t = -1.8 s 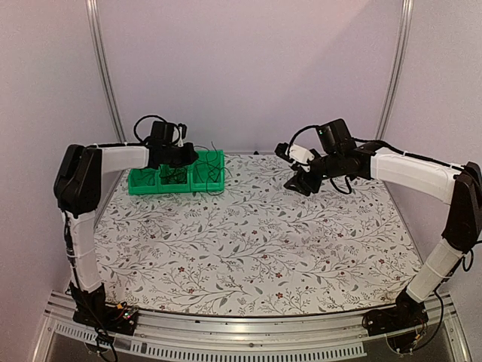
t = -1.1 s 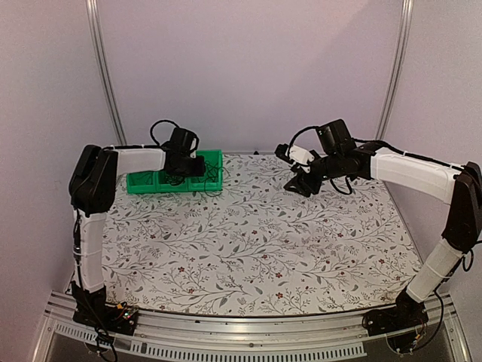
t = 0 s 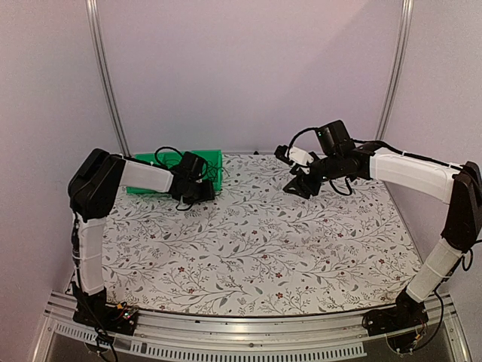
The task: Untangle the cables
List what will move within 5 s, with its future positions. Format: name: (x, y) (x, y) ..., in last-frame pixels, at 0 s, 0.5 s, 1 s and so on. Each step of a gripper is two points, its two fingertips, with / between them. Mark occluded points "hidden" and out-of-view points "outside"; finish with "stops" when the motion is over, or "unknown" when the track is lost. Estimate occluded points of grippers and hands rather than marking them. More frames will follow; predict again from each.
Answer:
thin black cable: (211, 175) (210, 173) (209, 172) (208, 170) (207, 173) (206, 176) (206, 176) (206, 176) (207, 175) (208, 161) (208, 159)
robot's left gripper: (200, 197)/(213, 194) (207, 193)/(207, 193) (204, 166)/(204, 166) (197, 165)/(206, 163) (175, 135)/(189, 132) (153, 138)/(168, 137) (132, 135)/(151, 135) (180, 200)/(193, 197) (198, 191)/(204, 189) (204, 162)/(204, 162) (201, 157)/(201, 157)
robot's right gripper: (285, 190)/(292, 173) (286, 191)/(293, 174) (285, 192)/(292, 175) (285, 196)/(292, 179) (290, 160)/(301, 143) (298, 119)/(318, 107) (317, 88)/(342, 81) (301, 120)/(320, 106) (300, 128)/(319, 114) (301, 128)/(319, 114) (301, 134)/(319, 118)

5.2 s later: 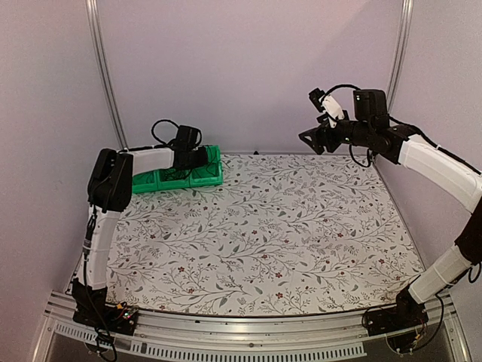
green three-compartment bin: (175, 170) (174, 170) (174, 170) (174, 170) (174, 170) (174, 170) (174, 170) (175, 168) (167, 168) stops
thin black cable: (208, 161) (203, 145) (202, 142) (205, 148) (210, 155) stops
robot's left gripper: (200, 159)/(200, 159) (197, 128)/(197, 128) (197, 123)/(197, 123) (200, 144)/(200, 144) (195, 141)/(201, 138) (198, 148)/(207, 146) (202, 155)/(211, 151) (205, 150)/(210, 148) (201, 168)/(202, 168) (195, 153)/(203, 149) (198, 158)/(204, 155)
robot's right gripper: (301, 136)/(319, 120) (300, 137)/(318, 121) (300, 139)/(318, 123) (300, 143)/(317, 128) (299, 146)/(317, 130) (296, 151)/(313, 136) (296, 152)/(313, 137) (295, 153)/(312, 139) (296, 156)/(313, 141) stops

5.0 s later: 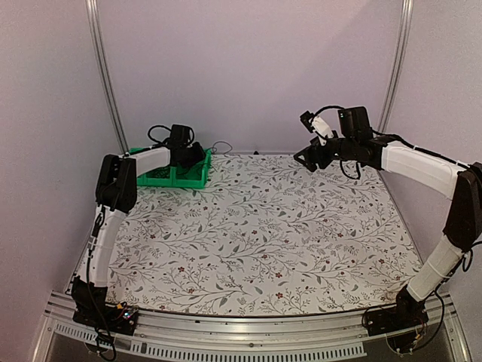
thin black cable: (209, 158) (209, 158) (209, 158) (210, 157) (213, 153) (213, 139) (207, 125) (201, 132) (199, 139) (192, 137) (192, 141)
robot's left gripper: (198, 158)/(204, 155) (198, 160)/(203, 156) (200, 157)/(205, 153) (204, 157)/(207, 155) (207, 153)/(207, 153) (201, 120)/(201, 120) (193, 82)/(193, 82) (183, 86)/(183, 86) (182, 96)/(182, 96) (175, 91)/(175, 91) (174, 97)/(174, 97)
robot's right gripper: (296, 157)/(312, 143) (296, 157)/(313, 144) (296, 158)/(313, 144) (296, 159)/(312, 145) (295, 161)/(312, 148) (294, 162)/(311, 148) (294, 162)/(309, 149) (292, 163)/(308, 150) (292, 168)/(308, 155) stops

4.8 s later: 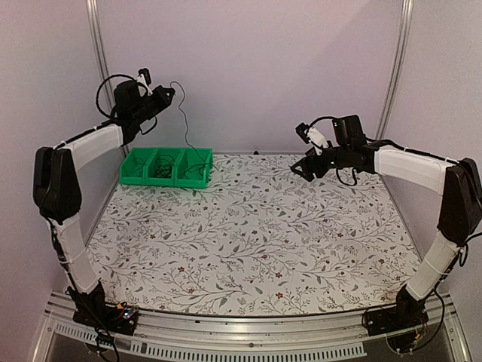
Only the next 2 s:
thin black cable: (191, 137) (193, 151) (196, 161) stops
robot's left gripper: (172, 92)/(172, 91) (179, 120)/(179, 120) (191, 155)/(191, 155) (188, 160)/(193, 158) (173, 128)/(184, 124)
robot's right gripper: (292, 169)/(307, 155) (293, 171)/(308, 157) (294, 174)/(309, 159) (294, 175)/(309, 161) (307, 127)/(327, 117)

